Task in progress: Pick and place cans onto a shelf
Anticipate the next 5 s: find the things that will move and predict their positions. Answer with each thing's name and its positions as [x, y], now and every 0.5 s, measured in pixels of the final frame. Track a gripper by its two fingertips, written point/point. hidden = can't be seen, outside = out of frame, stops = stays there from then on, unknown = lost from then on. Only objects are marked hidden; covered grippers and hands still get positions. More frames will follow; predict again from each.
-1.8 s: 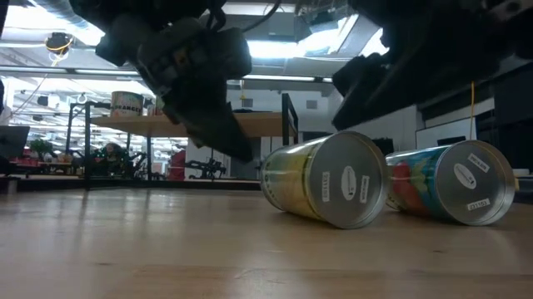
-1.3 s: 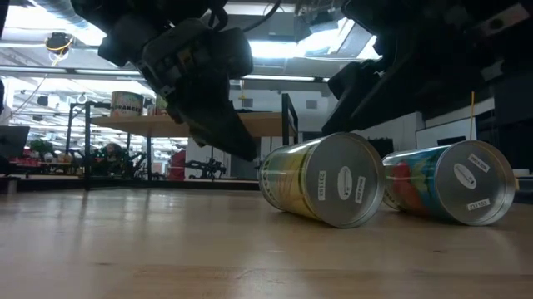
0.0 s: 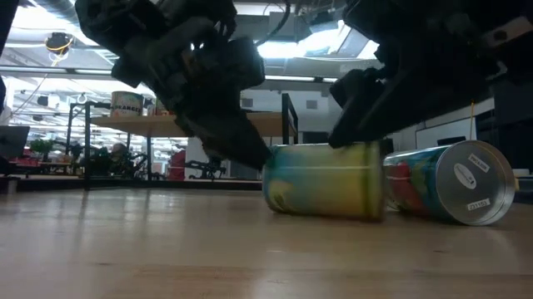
yellow and blue carrots can: [323, 180] [326, 179] [321, 179] [321, 179] [321, 179] [323, 179] [327, 180] [331, 180] [331, 179] [330, 176] [327, 156]
robot's left gripper: [267, 163]/[264, 154] [274, 156]/[272, 148] [274, 157]/[274, 149] [274, 157]/[274, 149] [274, 157]/[274, 149] [276, 158]/[276, 150] [280, 157]/[284, 148] [283, 153]/[288, 144] [285, 149]/[285, 149] [286, 148]/[286, 148] [286, 134]/[286, 134]
robot's right gripper: [364, 136]/[334, 144] [363, 135]/[333, 143] [365, 106]/[339, 116] [348, 129]/[337, 125] [346, 139]/[338, 138] [346, 153]/[338, 153] [340, 153]/[335, 154] [340, 153]/[335, 155] [340, 152]/[335, 154] [350, 119]/[340, 126] [388, 68]/[374, 83]

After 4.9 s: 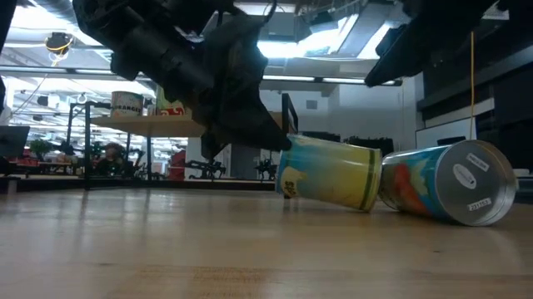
yellow and blue carrots can: [329, 172] [321, 95] [273, 10] [250, 3] [237, 33] [229, 70] [225, 96] [220, 97] [220, 98] [216, 99] [215, 99]
robot's left gripper: [285, 144]/[285, 144] [276, 67]/[276, 67] outside outside [231, 5]/[231, 5] [216, 68]/[216, 68] [218, 78]/[218, 78] [213, 78]/[213, 78] [214, 78]/[214, 78] [221, 77]/[222, 77] [221, 72]/[222, 71]
robot's right gripper: [383, 71]/[369, 85] [393, 68]/[379, 82] [399, 75]/[384, 88] stops

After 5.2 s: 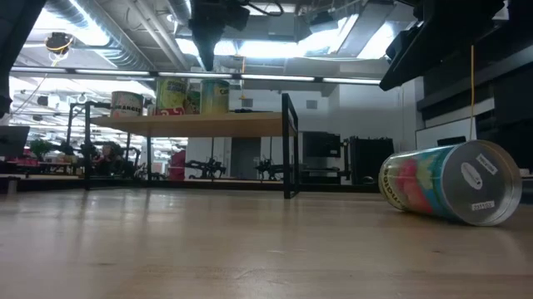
robot's left gripper: [210, 70]/[210, 70] [209, 72]/[209, 72] [206, 90]/[206, 90] [224, 90]/[225, 90] [245, 85]/[245, 85] [236, 72]/[236, 72] [213, 45]/[212, 37] [177, 38]/[170, 24] [96, 71]/[80, 57] [27, 108]/[8, 93] outside

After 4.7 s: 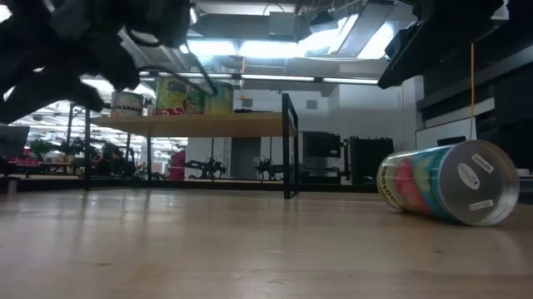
robot's left gripper: [0, 120]/outside outside outside outside outside outside outside outside outside outside outside

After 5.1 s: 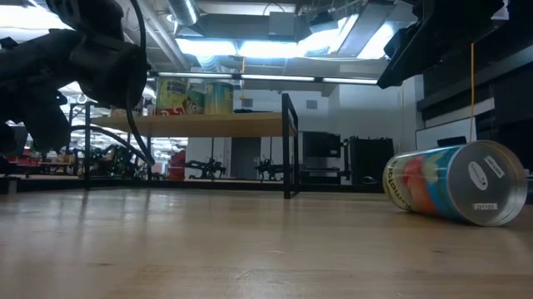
purple and yellow peaches can: hidden hidden hidden [40, 155] [145, 154] [167, 153] [159, 155] [146, 160] [148, 160] [150, 161] [152, 162]
robot's left gripper: outside outside outside [92, 111]/[92, 111] [170, 111]/[170, 111] [182, 110]/[182, 110] [175, 111]/[175, 110] [167, 111]/[164, 108] [154, 111]/[148, 105] [143, 117]/[135, 113] [140, 128]/[134, 127]

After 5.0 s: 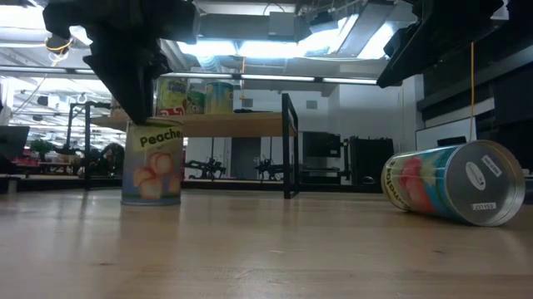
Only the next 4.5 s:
purple and yellow peaches can: [152, 162] [150, 161] [165, 127] [223, 43] [234, 26] [227, 43] [220, 66] [212, 88] [211, 92] [211, 92]
robot's left gripper: [140, 128]/[134, 127] [139, 127]/[139, 127] [161, 89]/[161, 89] [210, 7]/[210, 7] outside [215, 50]/[215, 50] [215, 68]/[215, 68] [215, 68]/[215, 68] [218, 67]/[219, 67] [231, 36]/[232, 34]

